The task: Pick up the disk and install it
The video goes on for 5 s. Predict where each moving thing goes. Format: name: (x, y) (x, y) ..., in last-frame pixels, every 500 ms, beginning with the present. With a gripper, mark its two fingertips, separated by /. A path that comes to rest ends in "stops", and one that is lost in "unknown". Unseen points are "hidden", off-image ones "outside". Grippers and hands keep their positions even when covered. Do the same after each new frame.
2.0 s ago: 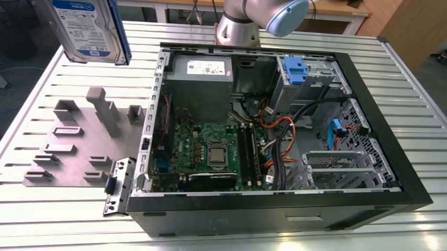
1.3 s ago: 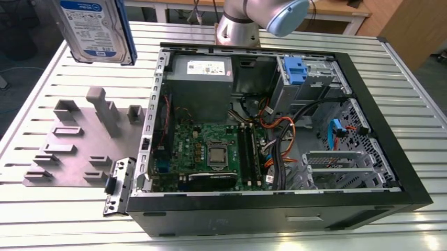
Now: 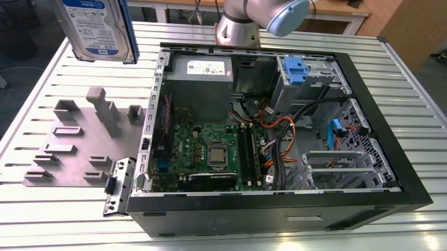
hard disk in blue caddy: (96, 23) (99, 23) (104, 24) (111, 24) (119, 25) (126, 25) (136, 26) (146, 26) (158, 27) (171, 27) (184, 28)
gripper: outside/(85, 1) outside/(87, 1) outside/(93, 2) outside/(101, 2) outside/(109, 2) outside/(119, 3) outside/(129, 3) outside/(140, 4) outside/(153, 5) outside/(168, 5) outside/(183, 6)

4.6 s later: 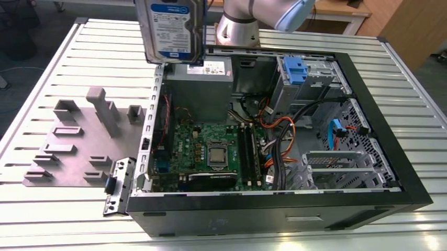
hard disk in blue caddy: (174, 27) (186, 28) (199, 28) (212, 29) (224, 29) (235, 30) (244, 30) (254, 31) (255, 31) stops
gripper: outside/(171, 5) outside/(186, 6) outside/(201, 7) outside/(216, 8) outside/(228, 8) (239, 0)/(240, 9) (250, 1)/(251, 9) (258, 1)/(260, 10) (263, 2)/(265, 10) stops

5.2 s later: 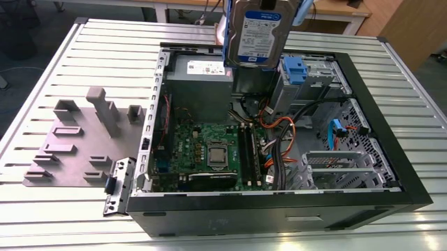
hard disk in blue caddy: (259, 31) (260, 33) (260, 34) (261, 36) (261, 38) (262, 41) (263, 44) (264, 47) (265, 49) (266, 54) (267, 58)
gripper: (264, 2)/(266, 11) (264, 3)/(266, 12) (265, 5)/(266, 13) (265, 6)/(267, 15) (266, 9)/(268, 18) (267, 11)/(269, 20) (268, 14)/(270, 23) (269, 17)/(271, 26) (270, 20)/(272, 30) (271, 24)/(274, 34) (273, 28)/(275, 39)

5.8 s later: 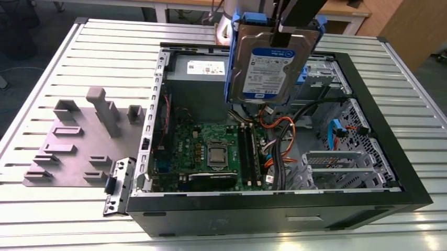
hard disk in blue caddy: (268, 65) (270, 71) (271, 76) (273, 82) (275, 89) (278, 97) (280, 105) (282, 112) (284, 113) stops
gripper: (275, 35)/(278, 46) (277, 39)/(279, 51) (278, 45)/(281, 57) (280, 51)/(284, 64) (283, 58)/(286, 72) (285, 65)/(289, 80) (288, 73)/(292, 89) (290, 80)/(295, 97) (291, 82)/(295, 99) stops

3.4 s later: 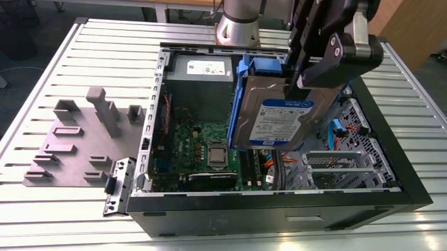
hard disk in blue caddy: (282, 112) (283, 112) (285, 113) (286, 114) (287, 115) (289, 115) (290, 115) (292, 115) (293, 115) (297, 115) (302, 115)
gripper: (290, 79)/(294, 95) (291, 82)/(295, 99) (293, 82)/(297, 99) (293, 82)/(298, 99) (295, 82)/(300, 99) (297, 82)/(302, 99) (298, 82)/(303, 99) (299, 82)/(304, 99) (302, 82)/(306, 99) (306, 83)/(311, 99) (311, 83)/(317, 99)

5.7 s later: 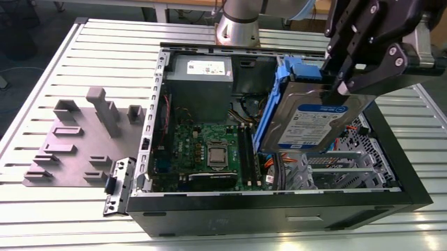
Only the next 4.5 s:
hard disk in blue caddy: (314, 116) (323, 116) (331, 117) (338, 118) (345, 118) (352, 119) (358, 120) (363, 121) (369, 122) (371, 124)
gripper: (324, 83)/(331, 100) (335, 84)/(341, 101) (345, 86)/(352, 102) (354, 88)/(362, 104) (361, 88)/(369, 105) (367, 89)/(376, 105) (374, 90)/(383, 106) (380, 92)/(389, 108) (386, 94)/(395, 110) (388, 96)/(397, 111)

